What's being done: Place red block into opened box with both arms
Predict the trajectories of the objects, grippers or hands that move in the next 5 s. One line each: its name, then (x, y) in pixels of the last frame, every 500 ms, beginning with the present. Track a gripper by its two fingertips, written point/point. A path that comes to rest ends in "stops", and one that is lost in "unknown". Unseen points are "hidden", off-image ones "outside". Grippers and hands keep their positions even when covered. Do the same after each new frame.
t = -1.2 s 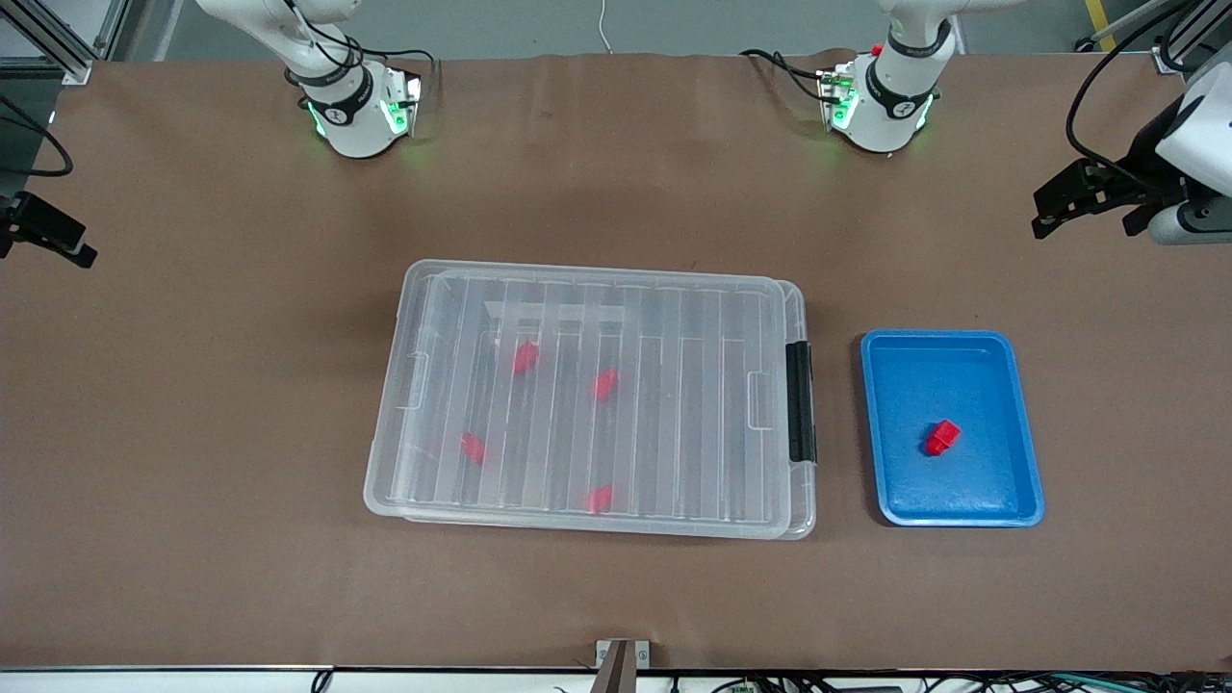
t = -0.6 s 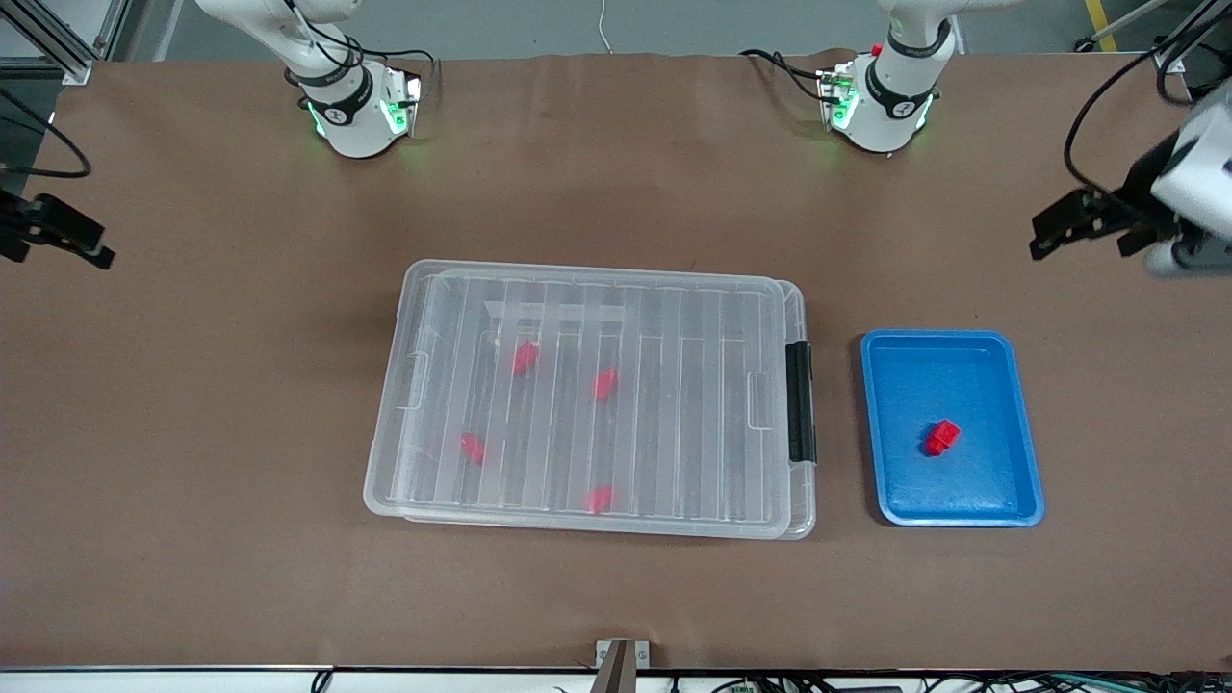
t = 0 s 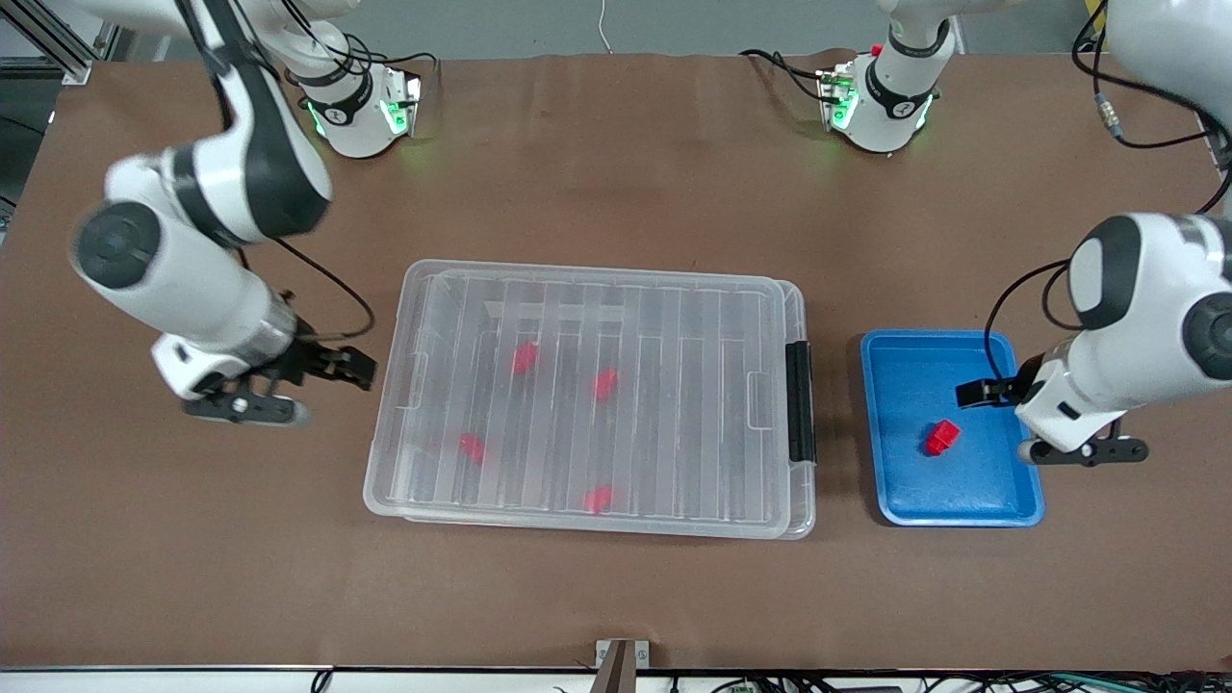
clear plastic lid: (585, 397) (585, 397) (580, 397) (531, 393) (480, 389) (439, 386) stops
red block: (941, 439) (941, 439) (941, 439) (947, 446) (954, 453) (883, 415) (786, 395) hidden hidden hidden hidden
robot's left gripper: (965, 403)/(1029, 400) (929, 430)/(985, 429) (914, 430)/(962, 433) (920, 433)/(951, 436) (937, 447)/(959, 450) (877, 409)/(902, 411) (776, 381)/(801, 381) (714, 392)/(735, 394) (697, 398)/(717, 401) (694, 399)/(712, 402) (683, 404)/(726, 410)
robot's right gripper: (303, 378)/(366, 382) (360, 399)/(417, 402) (342, 403)/(400, 404) (299, 409)/(359, 405) (236, 401)/(296, 394) (186, 397)/(247, 390) (116, 409)/(190, 402) outside/(49, 312) outside/(62, 297) outside/(69, 279) (16, 263)/(90, 273)

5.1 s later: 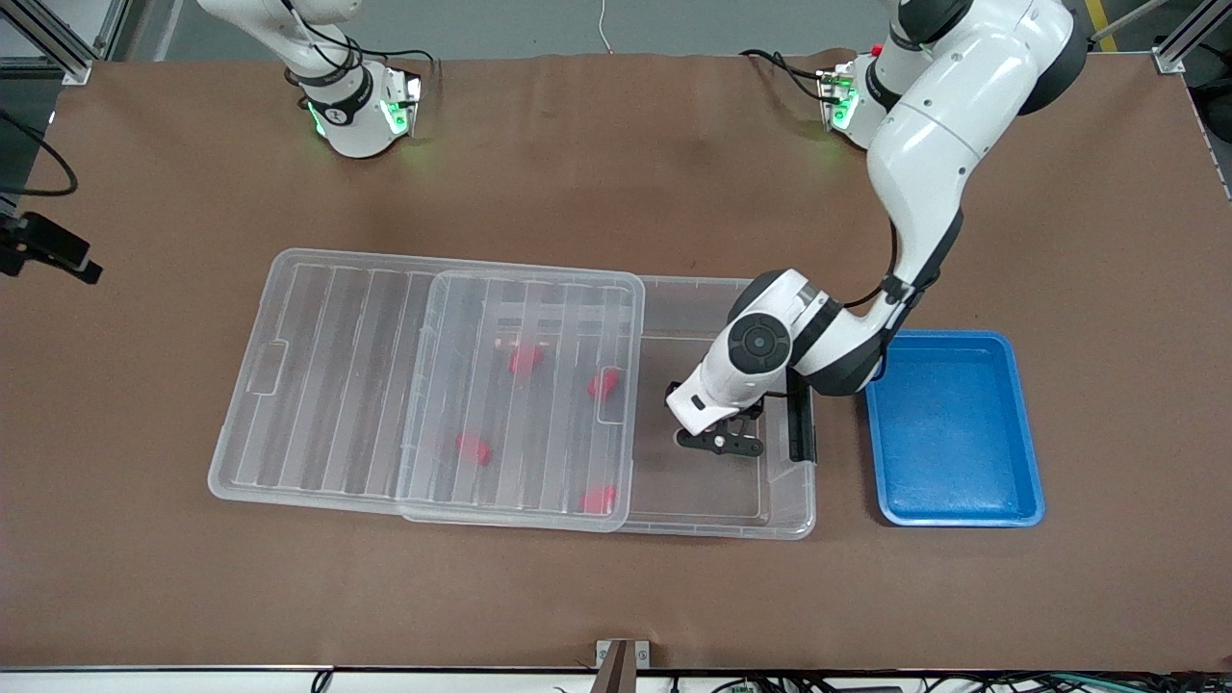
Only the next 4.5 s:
clear plastic lid: (433, 385) (433, 385) (433, 385) (454, 387) (519, 392) (564, 395) (576, 397) stops
robot's left gripper: (681, 407)/(727, 414) (712, 417)/(775, 423) (871, 405)/(948, 397) (1024, 345)/(1117, 339) (1068, 275)/(1161, 274) (1056, 229)/(1147, 230) (1054, 215)/(1145, 216) stops
robot's right gripper: (22, 270)/(96, 277) (126, 372)/(156, 366) (211, 391)/(212, 391) (256, 392)/(256, 392) (318, 392)/(319, 392) (376, 395)/(377, 394) (369, 396)/(375, 395) (224, 355)/(278, 363) (70, 232)/(141, 251) outside/(75, 249)

